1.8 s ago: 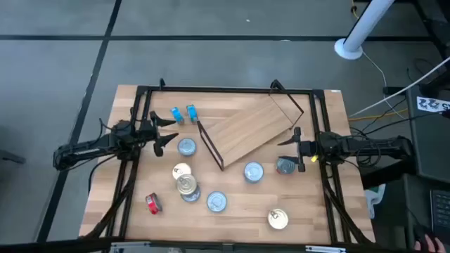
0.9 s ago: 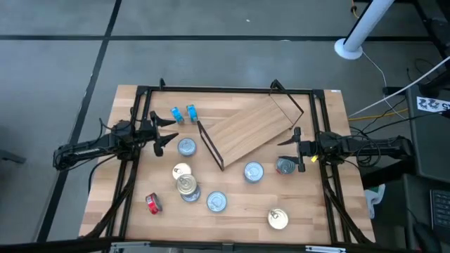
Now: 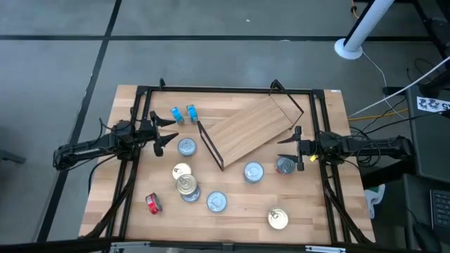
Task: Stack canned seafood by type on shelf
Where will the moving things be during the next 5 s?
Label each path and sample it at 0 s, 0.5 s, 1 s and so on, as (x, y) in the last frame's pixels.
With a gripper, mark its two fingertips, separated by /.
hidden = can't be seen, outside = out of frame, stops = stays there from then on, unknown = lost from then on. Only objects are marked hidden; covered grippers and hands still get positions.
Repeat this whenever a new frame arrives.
robot's right gripper: (278, 155)/(277, 143) (278, 155)/(277, 144) (277, 152)/(277, 142) (281, 158)/(279, 147) (281, 158)/(278, 146) (273, 173)/(268, 162) (265, 180)/(259, 172) (265, 180)/(258, 173) (265, 177)/(260, 173) stops

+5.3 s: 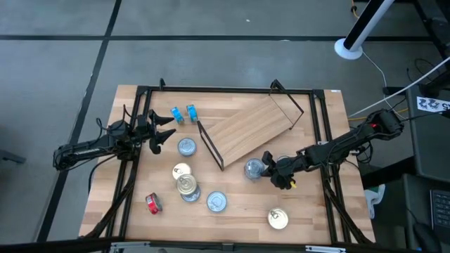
red-labelled seafood can: (255, 168) (252, 165) (249, 158) (248, 141) (253, 125) (261, 115) (265, 110) stops
robot's right gripper: (261, 176)/(261, 176) (259, 172)/(259, 172) (254, 165)/(254, 165) (252, 147)/(252, 147) (255, 131)/(255, 131) (261, 121)/(261, 121) (264, 117)/(264, 117) (265, 117)/(265, 114) (263, 116)/(264, 111) (252, 117)/(253, 112) (256, 161)/(254, 156)

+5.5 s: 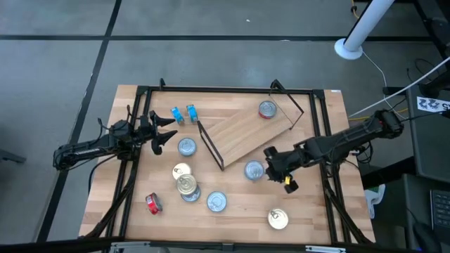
robot's right gripper: (269, 180)/(266, 175) (281, 173)/(281, 167) (281, 174)/(282, 169) (278, 174)/(279, 170) (279, 173)/(280, 168) (278, 170)/(279, 165) (281, 164)/(281, 163) stops

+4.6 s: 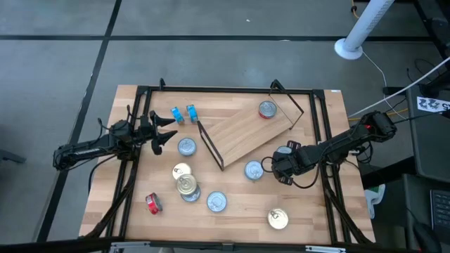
red-labelled seafood can: (283, 155) (281, 155) (279, 153) (276, 143) (274, 127) hidden hidden hidden hidden hidden (269, 106)
robot's right gripper: (282, 163)/(282, 163) (281, 163)/(281, 163) (280, 162)/(280, 162) (276, 152)/(276, 152) (274, 132)/(274, 132) (271, 116)/(271, 116) (269, 112)/(269, 112) (268, 113)/(268, 113) (269, 112)/(269, 112) (269, 115)/(269, 110) (274, 112)/(274, 106)

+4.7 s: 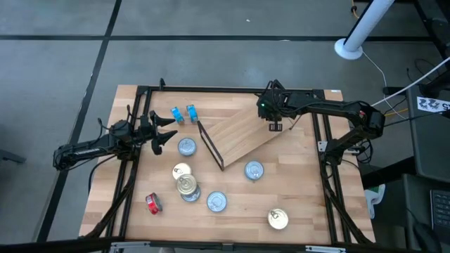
robot's right gripper: (271, 113)/(271, 107) (274, 113)/(274, 107) (265, 150)/(263, 143) (269, 176)/(266, 170) (266, 181)/(262, 175) (264, 178)/(261, 173) (262, 176)/(262, 175) stops

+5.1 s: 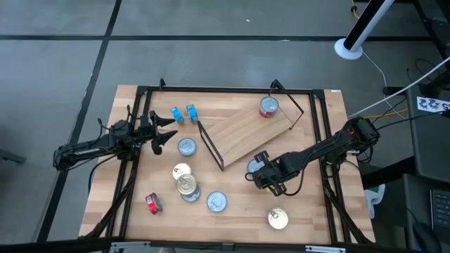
silver-lidded seafood can: (257, 169) (258, 167) (258, 162) (255, 138) (252, 120) hidden hidden hidden hidden hidden hidden
robot's left gripper: (176, 121)/(177, 132) (176, 121)/(177, 132) (176, 121)/(178, 132) (176, 121)/(178, 132) (176, 121)/(178, 132) (176, 121)/(178, 132) (176, 122)/(178, 132) (176, 122)/(178, 132) (176, 122)/(178, 132) (174, 118)/(176, 127) (175, 110)/(178, 121)
robot's right gripper: (262, 175)/(262, 175) (264, 174)/(264, 174) (263, 168)/(263, 168) (260, 145)/(260, 145) (255, 125)/(255, 125) (252, 121)/(252, 121) (253, 121)/(253, 121) (253, 123)/(253, 123) (253, 124)/(252, 122) (254, 124)/(253, 119) (252, 121)/(251, 117)

